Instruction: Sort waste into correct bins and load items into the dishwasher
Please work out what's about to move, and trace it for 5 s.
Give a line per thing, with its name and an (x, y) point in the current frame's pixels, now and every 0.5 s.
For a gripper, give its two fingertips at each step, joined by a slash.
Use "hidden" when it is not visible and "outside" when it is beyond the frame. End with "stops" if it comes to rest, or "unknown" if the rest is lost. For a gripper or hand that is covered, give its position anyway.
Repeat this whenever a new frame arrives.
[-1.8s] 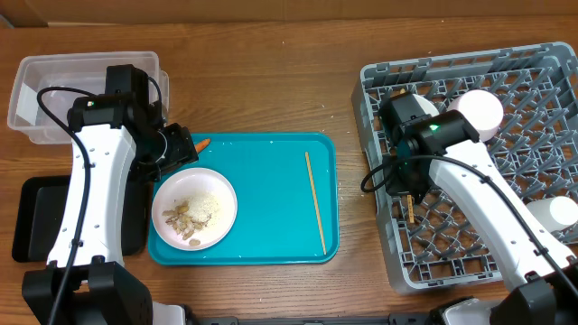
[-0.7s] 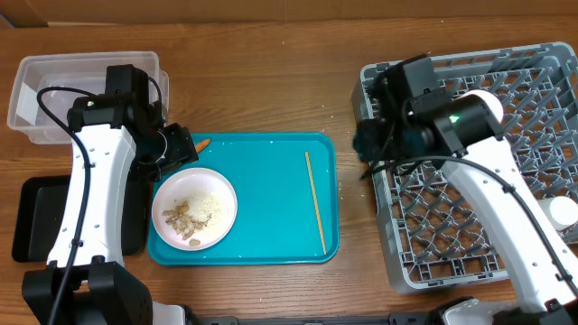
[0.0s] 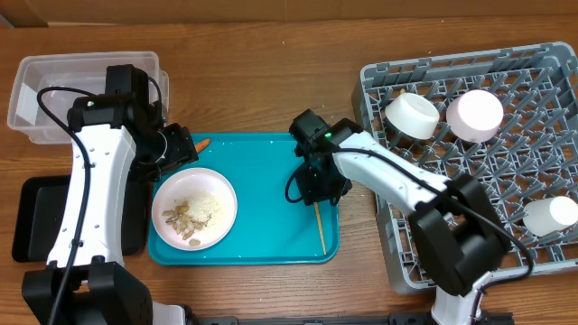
wooden chopstick: (315, 203) (315, 203) (322, 207) (379, 177) (387, 185) (395, 193) (402, 200) stops
robot's left gripper: (168, 172)/(196, 159) (168, 172)/(196, 159) (168, 172)/(196, 159) (168, 172)/(196, 159) (168, 172)/(196, 159) (168, 172)/(197, 159) (211, 176)/(242, 169) (236, 202)/(262, 195) (233, 207)/(258, 199) (234, 207)/(260, 198) (233, 211)/(250, 206)
robot's right gripper: (310, 200)/(327, 195) (318, 204)/(324, 202) (326, 207)/(327, 207) (383, 172)/(383, 172) (410, 188)/(412, 188) (405, 193)/(415, 192) (368, 158)/(414, 154) (367, 162)/(413, 159) stops

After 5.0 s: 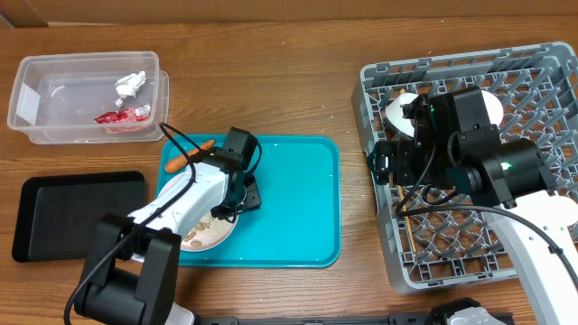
pale pink plate: (197, 209) (197, 215) (189, 206) (175, 197) (139, 190) (109, 190) (113, 181) (101, 172) (101, 177) (101, 177) (171, 180)
rice and peanut scraps: (193, 218) (193, 223) (186, 215) (172, 206) (136, 201) (106, 211) (109, 219) stops
robot's left gripper: (233, 211)/(250, 206) (235, 206)/(237, 206) (227, 200)/(227, 200) (220, 186)/(221, 186) (178, 168)/(178, 168) (138, 166)/(138, 166) (110, 155)/(110, 155) (89, 150)/(89, 149) (90, 154)/(90, 154) (92, 154)/(92, 154) (215, 145)/(215, 145)
robot's right gripper: (369, 166)/(413, 163) (370, 172)/(414, 169) (372, 178)/(416, 176) (372, 179)/(416, 176) (372, 179)/(416, 176) (372, 178)/(416, 176) stops

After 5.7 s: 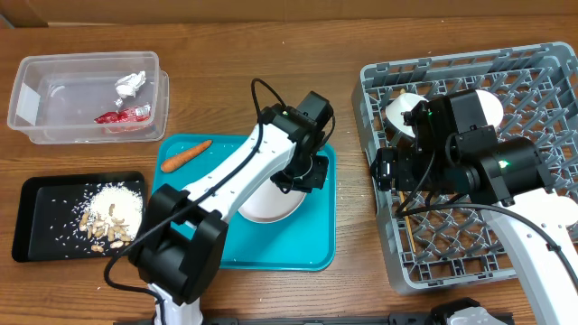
pale pink plate: (268, 183) (269, 185) (270, 187) (275, 187) (355, 143) (518, 43) (573, 56) hidden hidden (511, 90) (511, 90)
robot's left gripper: (307, 189)/(309, 189) (247, 158)/(267, 157) (143, 156)/(177, 138) (143, 156)/(177, 138) (142, 155)/(177, 136) (142, 154)/(177, 136) (142, 153)/(177, 135) (142, 152)/(177, 134) (142, 152)/(177, 133) (141, 151)/(177, 132) (164, 132)/(203, 131)
robot's right gripper: (372, 175)/(417, 172) (360, 157)/(405, 153) (298, 179)/(330, 173) (309, 193)/(309, 193) (373, 128)/(373, 128) (564, 89)/(565, 89) outside (571, 121)/(572, 121) (529, 129)/(548, 137) (473, 110)/(506, 123) (349, 156)/(378, 153)

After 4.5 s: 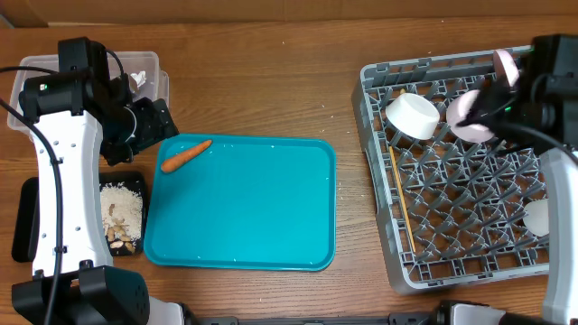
orange carrot: (185, 156) (185, 156) (185, 156) (189, 165) (192, 174) (191, 177) (167, 172) (124, 182) (97, 212) (99, 218) (101, 223)
robot's left gripper: (141, 150)/(177, 131) (165, 131)/(204, 131) (178, 151)/(210, 157) (181, 160)/(211, 166) (190, 165)/(203, 167) (193, 175)/(198, 176) (181, 164)/(187, 163) (87, 171)/(93, 167) (92, 211)/(96, 206) (95, 223)/(109, 206) (152, 162)/(184, 150)
robot's right gripper: (463, 112)/(495, 123) (346, 157)/(375, 154) (340, 162)/(369, 159) (340, 161)/(369, 158) (340, 161)/(369, 158) (340, 162)/(369, 159) (340, 164)/(369, 161) (341, 164)/(370, 161) (341, 163)/(370, 160) (340, 163)/(371, 160) (334, 136)/(377, 130)

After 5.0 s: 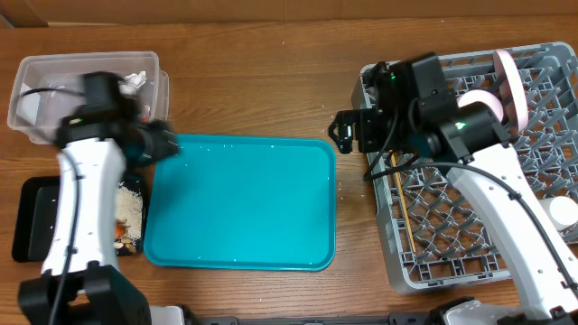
robot's left gripper: (143, 158)/(174, 145) (176, 207)/(222, 202) (153, 204)/(207, 207) (155, 230)/(208, 232) (155, 231)/(208, 233) (156, 232)/(209, 234) (156, 232)/(209, 234) (156, 232)/(209, 234) (156, 232)/(209, 234) (162, 214)/(212, 217) (165, 183)/(215, 189)
robot's right gripper: (331, 136)/(374, 130) (398, 161)/(445, 170) (415, 180)/(466, 182) (419, 186)/(471, 187) (421, 191)/(474, 193) (424, 196)/(475, 192) (411, 187)/(458, 183) stops

